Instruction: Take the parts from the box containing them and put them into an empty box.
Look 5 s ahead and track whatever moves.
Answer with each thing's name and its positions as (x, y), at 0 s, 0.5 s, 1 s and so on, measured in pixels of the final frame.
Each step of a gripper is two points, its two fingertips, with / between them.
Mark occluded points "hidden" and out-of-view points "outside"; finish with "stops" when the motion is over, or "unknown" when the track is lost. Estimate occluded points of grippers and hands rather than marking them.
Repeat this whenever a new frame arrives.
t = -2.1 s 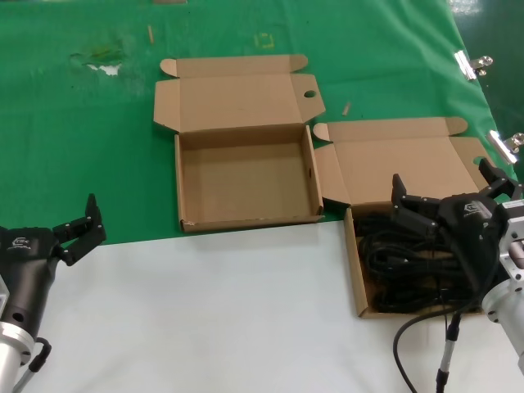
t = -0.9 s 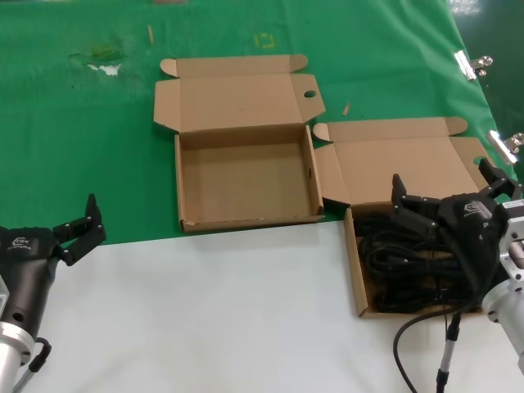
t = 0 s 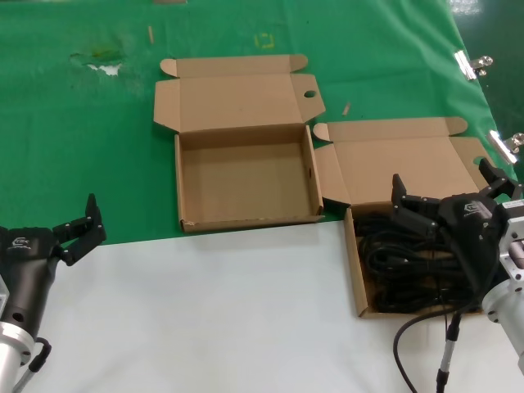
robot's left gripper: outside/(91, 195) outside/(91, 195) outside/(89, 194) (13, 188)/(78, 188) (33, 183)/(62, 183) (44, 182)/(52, 182) stops
robot's right gripper: (398, 178)/(482, 163) (398, 178)/(482, 163) (398, 178)/(482, 163) (389, 186)/(471, 167) (383, 194)/(459, 150) (402, 238)/(442, 161) (447, 274)/(451, 192) (450, 296)/(446, 216) (451, 296)/(446, 229) (441, 277)/(439, 239) (436, 266)/(435, 253)

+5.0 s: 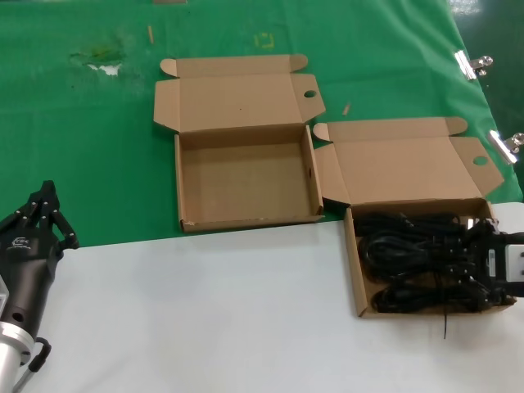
bundled black power cable: (421, 259) (423, 251) (408, 221) (352, 187) (286, 163) (261, 162) (254, 169) (253, 178) stops
robot's right gripper: (436, 266)/(435, 253) (436, 259)/(436, 252) (424, 225)/(424, 218) (354, 187)/(354, 179) (287, 167)/(288, 160) (262, 164)/(262, 158) (258, 173)/(258, 166) (262, 175)/(263, 156) (274, 168)/(285, 123) (275, 176)/(302, 114) (284, 177)/(333, 114)

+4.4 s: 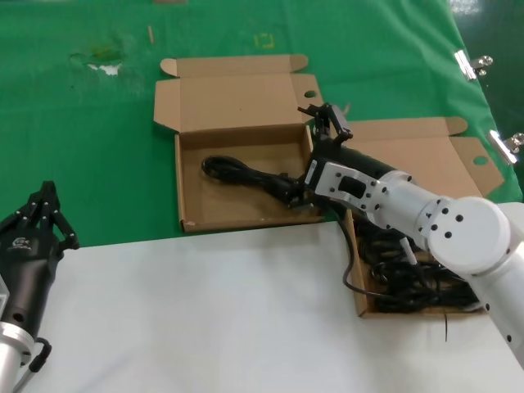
robot's left gripper: (45, 182)/(51, 182) (37, 183)/(59, 183) (19, 186)/(74, 186) (4, 191)/(85, 191) outside/(90, 195) stops
robot's right gripper: (275, 174)/(297, 115) (281, 177)/(326, 113) (300, 173)/(362, 119) (331, 170)/(404, 131) (372, 171)/(453, 149) (391, 172)/(474, 158) stops

